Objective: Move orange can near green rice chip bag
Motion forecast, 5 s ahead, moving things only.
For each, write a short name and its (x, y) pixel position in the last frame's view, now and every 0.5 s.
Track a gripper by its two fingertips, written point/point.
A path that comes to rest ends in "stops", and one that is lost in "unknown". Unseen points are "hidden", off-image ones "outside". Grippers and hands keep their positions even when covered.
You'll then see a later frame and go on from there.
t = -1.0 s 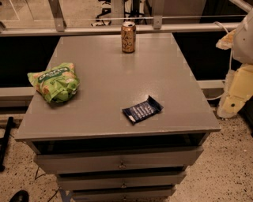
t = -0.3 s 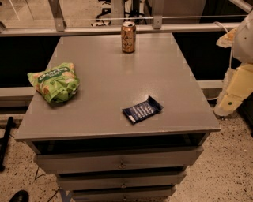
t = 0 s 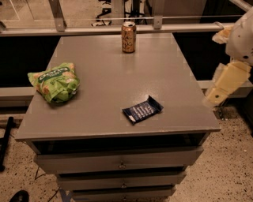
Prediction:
robot gripper: (206, 103)/(213, 38) (177, 80)/(196, 28) (153, 60)/(179, 20) (150, 59)/(177, 21) (147, 57)/(176, 21) (134, 56)/(159, 26) (125, 50)/(149, 26) (118, 46)/(138, 26) (114, 44)/(132, 26) (116, 42)/(129, 30) (121, 39)/(128, 31)

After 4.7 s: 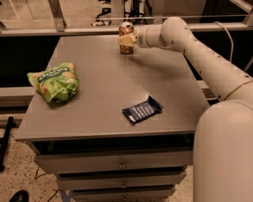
orange can: (126, 38) (129, 35) (123, 35) (113, 42) (103, 58) (96, 66) (92, 71) (91, 74) (89, 77) stops
robot gripper: (119, 41)/(126, 32) (122, 38)/(129, 30) (116, 39)/(124, 30) (105, 46)/(113, 35) (96, 63)/(104, 49) (89, 72)/(97, 57) (85, 79)/(93, 59) (83, 85)/(90, 58) (81, 91)/(88, 58) (88, 93)/(96, 53) (96, 88)/(106, 49)

